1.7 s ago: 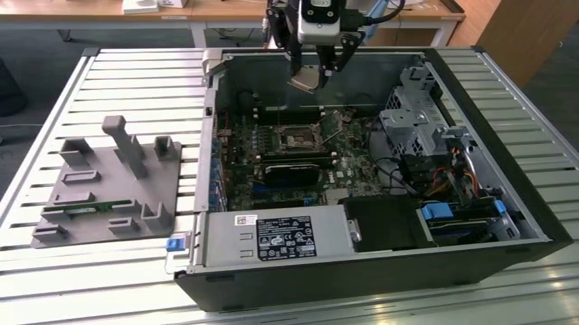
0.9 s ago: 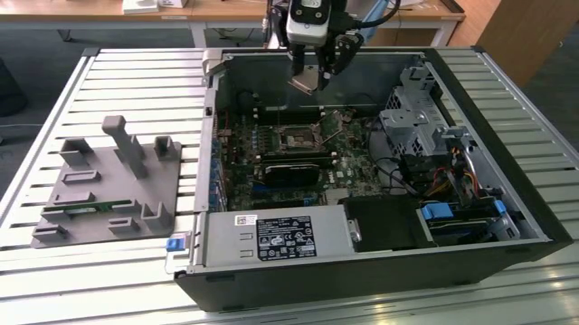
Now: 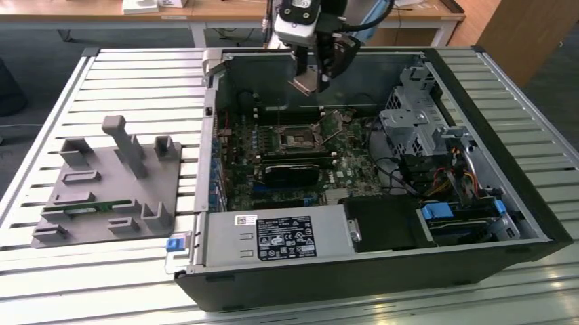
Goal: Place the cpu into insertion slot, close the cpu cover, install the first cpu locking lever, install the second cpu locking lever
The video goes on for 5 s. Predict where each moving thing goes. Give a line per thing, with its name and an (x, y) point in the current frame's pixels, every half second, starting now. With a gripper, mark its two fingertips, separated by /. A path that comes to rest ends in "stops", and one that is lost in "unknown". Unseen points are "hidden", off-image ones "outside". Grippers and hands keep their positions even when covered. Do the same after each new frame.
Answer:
square silver CPU: (308, 80) (309, 81) (309, 81) (309, 82) (309, 83) (309, 84) (309, 87) (309, 91) (308, 95) (308, 99) (307, 102)
gripper: (321, 95)/(302, 81) (321, 96)/(304, 82) (320, 98)/(305, 82) (320, 99)/(306, 83) (319, 100)/(307, 84) (319, 101)/(307, 85) (318, 103)/(307, 87) (317, 107)/(307, 91) (316, 112)/(307, 95) (315, 115)/(307, 99) (315, 118)/(306, 102)

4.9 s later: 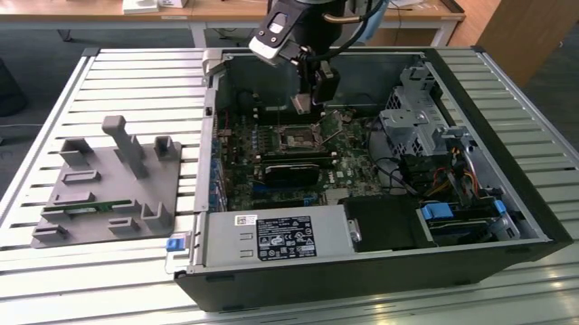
square silver CPU: (308, 101) (307, 105) (307, 108) (307, 109) (307, 110) stops
gripper: (315, 118)/(306, 101) (315, 121)/(306, 105) (314, 124)/(306, 107) (314, 125)/(306, 108) (314, 125)/(306, 109) (314, 126)/(306, 109) (314, 126)/(306, 109) stops

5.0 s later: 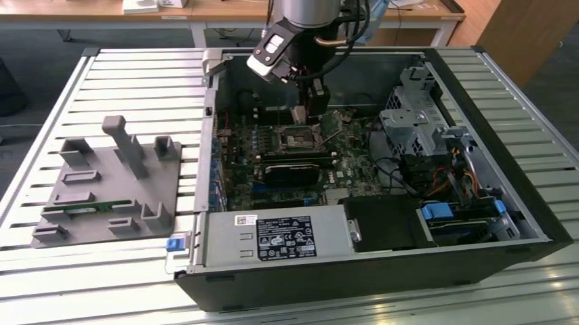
square silver CPU: (305, 114) (304, 115) (304, 117) (303, 120) (302, 122) (302, 123) (302, 124) (302, 126) (302, 129) stops
gripper: (311, 129)/(305, 113) (309, 131)/(304, 114) (308, 134)/(305, 117) (307, 136)/(304, 120) (307, 138)/(304, 122) (307, 139)/(304, 123) (307, 140)/(303, 124) (306, 142)/(303, 126) (306, 144)/(303, 128) stops

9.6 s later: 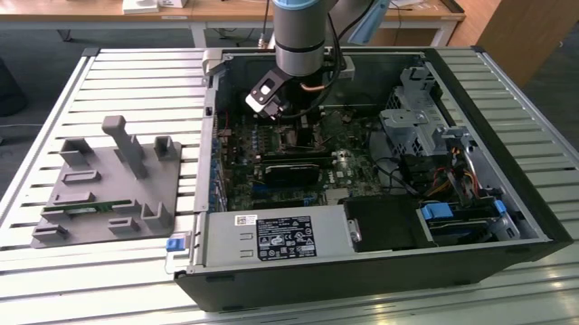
gripper: (301, 153)/(298, 137) (301, 153)/(298, 135) (301, 153)/(298, 135) (301, 152)/(298, 135) (301, 152)/(298, 134) (301, 150)/(298, 132) (301, 146)/(299, 133) (301, 141)/(299, 134) (300, 138)/(300, 137) stops

